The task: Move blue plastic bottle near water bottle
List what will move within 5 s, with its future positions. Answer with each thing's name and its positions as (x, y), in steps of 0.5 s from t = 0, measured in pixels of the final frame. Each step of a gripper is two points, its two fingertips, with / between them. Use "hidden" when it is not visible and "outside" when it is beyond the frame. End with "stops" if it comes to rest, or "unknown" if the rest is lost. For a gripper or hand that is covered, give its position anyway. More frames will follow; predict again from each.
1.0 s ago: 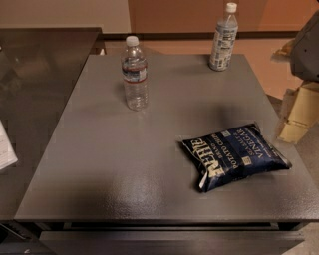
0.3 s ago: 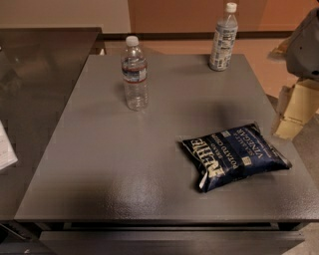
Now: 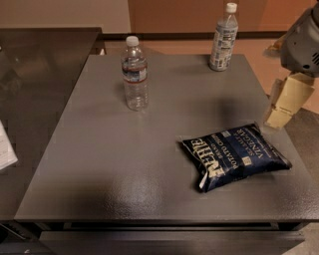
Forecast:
plastic bottle with blue and white label: (224, 40) (224, 40) (224, 40) (224, 40) (224, 40) (224, 40) (224, 40) (223, 38) (226, 36) (219, 36) (202, 41)
robot gripper: (269, 129)/(265, 53) (250, 114)/(260, 48) (236, 96)/(259, 42) (225, 80)/(248, 39) (217, 69)/(238, 36) (210, 60)/(229, 32) (205, 51)/(222, 28) (212, 42)/(219, 30) (215, 36)/(222, 25) (209, 38)/(216, 25) (194, 44)/(200, 29)

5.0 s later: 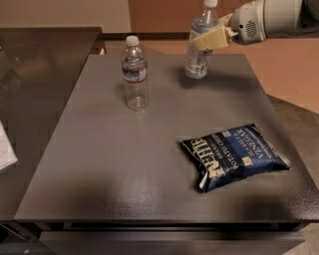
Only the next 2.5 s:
plastic bottle with blue and white label: (202, 41) (191, 50) (175, 67) (168, 79) (165, 82) (164, 83)
robot gripper: (194, 44)/(200, 29) (185, 53)/(191, 37) (170, 73)/(176, 54) (162, 85)/(168, 65) (159, 90)/(166, 67) (157, 93)/(165, 68)

